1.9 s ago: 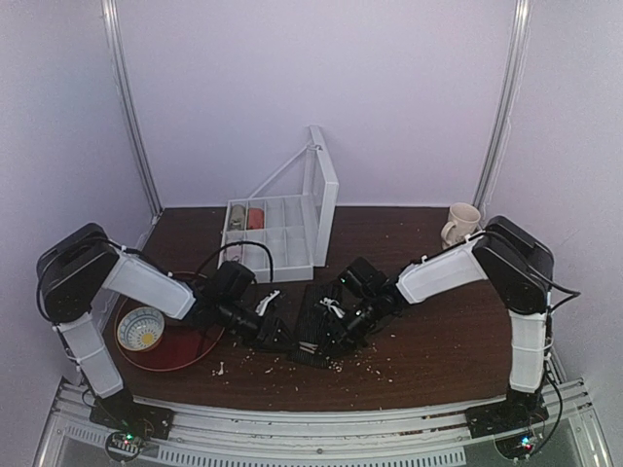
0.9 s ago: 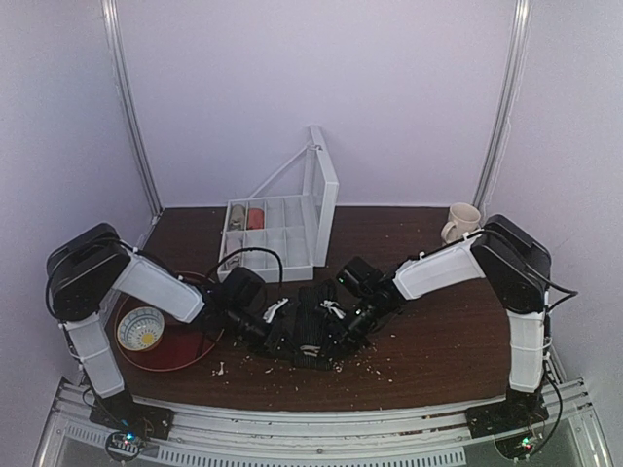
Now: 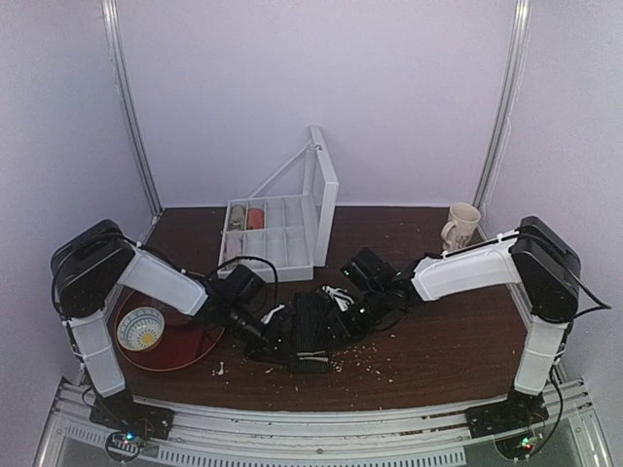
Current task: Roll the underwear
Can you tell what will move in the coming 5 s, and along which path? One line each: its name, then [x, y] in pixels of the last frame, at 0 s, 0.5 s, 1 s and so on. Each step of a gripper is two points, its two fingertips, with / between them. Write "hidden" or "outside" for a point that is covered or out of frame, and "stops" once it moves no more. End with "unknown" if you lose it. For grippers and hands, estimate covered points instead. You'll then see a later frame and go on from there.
black pinstriped underwear: [311, 332] [310, 334] [309, 335] [309, 335] [309, 335] [308, 335] [308, 337] [307, 339] [306, 343] [305, 348] [305, 351]
left gripper: [292, 363]/[298, 357] [291, 364]/[296, 359] [290, 365]/[295, 361] [287, 367]/[292, 363] [286, 368]/[291, 364] [285, 365]/[290, 361] [279, 353]/[285, 349] [272, 344]/[279, 339] [269, 344]/[276, 339] [265, 344]/[271, 339] [257, 347]/[263, 341]
right gripper: [324, 345]/[331, 351] [324, 360]/[331, 367] [314, 366]/[321, 371] [310, 365]/[318, 369] [308, 364]/[316, 368] [307, 365]/[315, 369] [306, 370]/[314, 375] [303, 373]/[311, 377] [300, 373]/[308, 377] [295, 377]/[303, 381] [293, 377]/[301, 381]

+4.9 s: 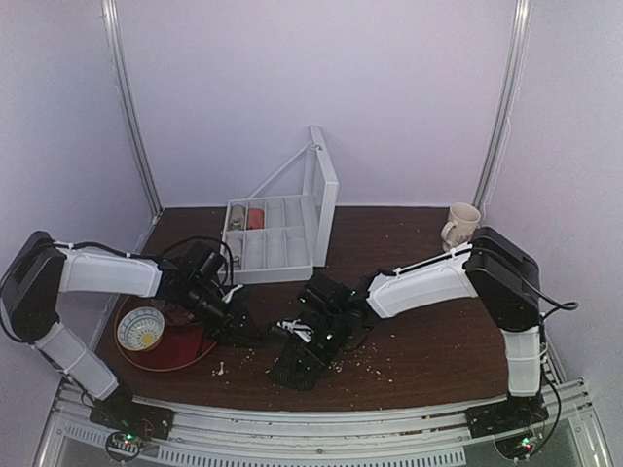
left gripper: [258, 346]/[264, 341] [255, 347]/[262, 341] [253, 347]/[259, 341] [254, 353]/[261, 348] [263, 359]/[270, 355] [274, 364]/[280, 360] [280, 370]/[285, 367] [283, 372]/[288, 369] [286, 375]/[291, 371] [286, 374]/[293, 368] [283, 371]/[290, 364]
right gripper: [294, 377]/[302, 380] [291, 377]/[299, 381] [288, 378]/[296, 381] [288, 378]/[295, 381] [291, 379]/[297, 382] [294, 379]/[300, 382] [296, 380]/[301, 383] [297, 380]/[303, 383] [299, 380]/[305, 384] [303, 378]/[310, 382] [314, 372]/[321, 378]

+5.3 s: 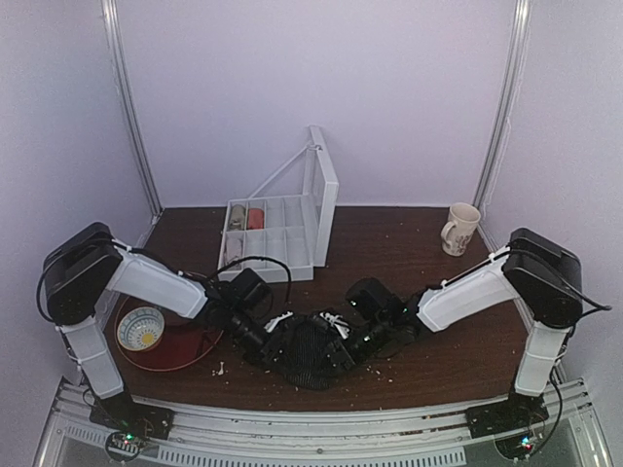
left gripper: [280, 370]/[287, 363] [279, 372]/[287, 365] [279, 372]/[287, 365] [279, 372]/[287, 366] [279, 373]/[287, 366] [279, 373]/[287, 366] [277, 372]/[285, 366] [272, 370]/[281, 362] [269, 362]/[279, 354] [266, 363]/[276, 355] [265, 369]/[275, 363]
right gripper: [321, 369]/[328, 376] [325, 375]/[334, 382] [326, 378]/[335, 386] [327, 382]/[337, 389] [328, 383]/[338, 391] [327, 384]/[336, 392] [325, 385]/[334, 393] [314, 386]/[323, 393] [306, 386]/[315, 392] [302, 383]/[311, 389] [303, 381]/[312, 387]

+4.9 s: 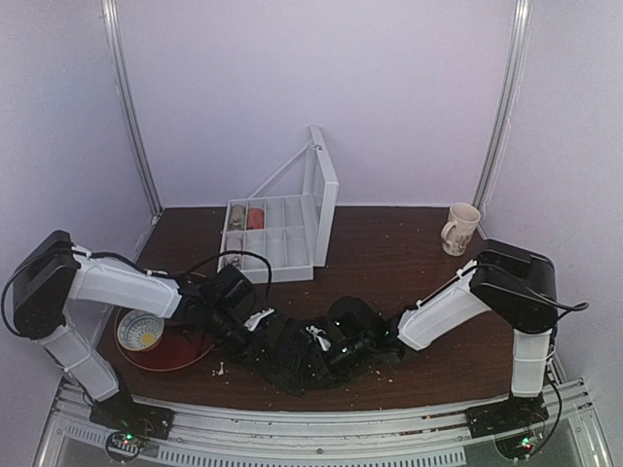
left gripper: [265, 369]/[274, 362] [266, 371]/[275, 365] [266, 371]/[275, 365] [267, 371]/[275, 365] [267, 371]/[275, 365] [267, 371]/[275, 365] [266, 370]/[275, 364] [257, 366]/[267, 360] [249, 362]/[260, 356] stops
right gripper: [303, 381]/[311, 387] [304, 380]/[312, 386] [311, 377]/[320, 383] [307, 377]/[315, 384] [296, 377]/[305, 383] [290, 374]/[298, 379] [287, 373]/[296, 377] [288, 372]/[296, 377] [288, 371]/[297, 376] [288, 369]/[297, 374] [287, 365]/[296, 370]

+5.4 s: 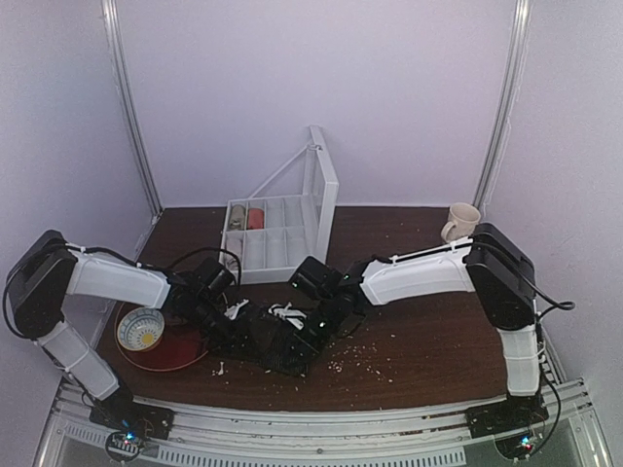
left gripper: [247, 359]/[258, 354] [253, 352]/[263, 346] [262, 350]/[271, 343] [266, 354]/[275, 347] [266, 354]/[275, 347] [266, 354]/[275, 347] [266, 355]/[275, 347] [267, 355]/[275, 347] [267, 355]/[275, 347] [259, 351]/[268, 344] [246, 350]/[256, 344]
right gripper: [287, 362]/[296, 367] [286, 359]/[294, 363] [286, 358]/[294, 362] [287, 358]/[295, 362] [297, 351]/[305, 356] [303, 349]/[310, 354] [302, 352]/[310, 358] [301, 355]/[309, 361] [297, 355]/[305, 361] [294, 358]/[302, 363] [285, 362]/[293, 368]

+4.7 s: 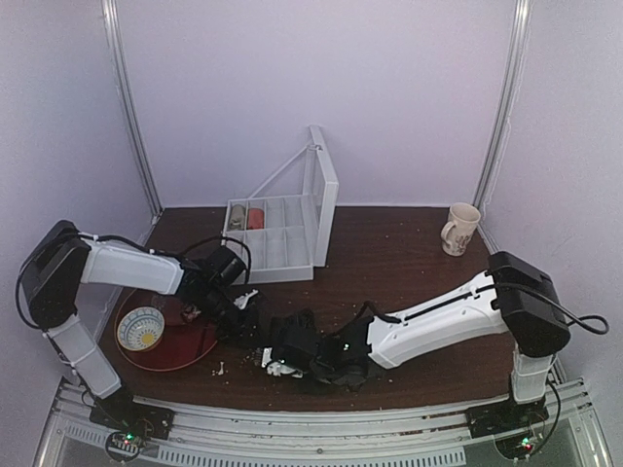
black pinstriped underwear: [287, 341] [276, 345] [268, 348] [265, 349] [264, 349] [266, 349] [270, 347] stops
left gripper: [254, 348]/[264, 342] [242, 351]/[252, 345] [235, 353]/[245, 347] [235, 354]/[245, 347] [239, 358]/[249, 351] [245, 359]/[255, 353] [249, 358]/[259, 351] stops
right gripper: [293, 359]/[301, 365] [280, 364]/[289, 370] [271, 367]/[280, 371] [268, 364]/[276, 368] [268, 362]/[276, 366] [273, 360]/[281, 365] [282, 359]/[290, 363] [284, 360]/[291, 365] [282, 363]/[289, 368] [276, 359]/[284, 365] [271, 357]/[279, 363]

